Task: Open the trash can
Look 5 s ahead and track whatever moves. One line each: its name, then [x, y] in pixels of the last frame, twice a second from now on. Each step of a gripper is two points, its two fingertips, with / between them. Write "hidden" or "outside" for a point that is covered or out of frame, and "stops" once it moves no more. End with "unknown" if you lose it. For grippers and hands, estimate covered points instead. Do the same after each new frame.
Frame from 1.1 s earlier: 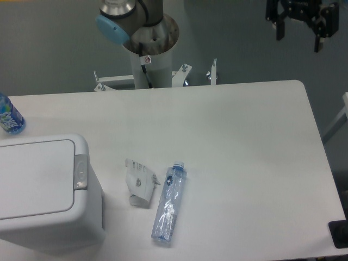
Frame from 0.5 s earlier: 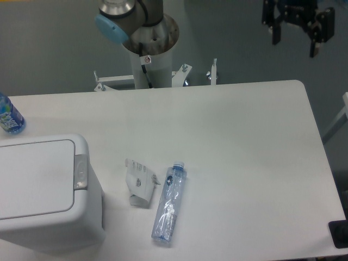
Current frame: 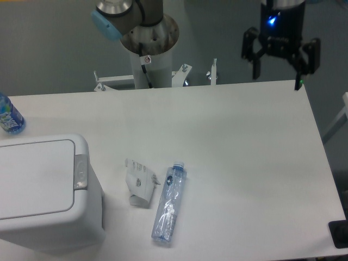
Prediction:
white trash can lid: [35, 179] [35, 179] [35, 179] [35, 179] [35, 179] [35, 179] [35, 179] [31, 176] [27, 171] hidden hidden
gripper: [297, 89]/[258, 79] [262, 125]/[221, 115] [219, 152]/[174, 151] [174, 166]/[130, 162] [145, 173]/[102, 169] [132, 175]/[89, 170] [128, 178]/[85, 173] [127, 180]/[85, 176] [128, 182]/[86, 177] [128, 182]/[85, 177] [177, 149]/[130, 149]

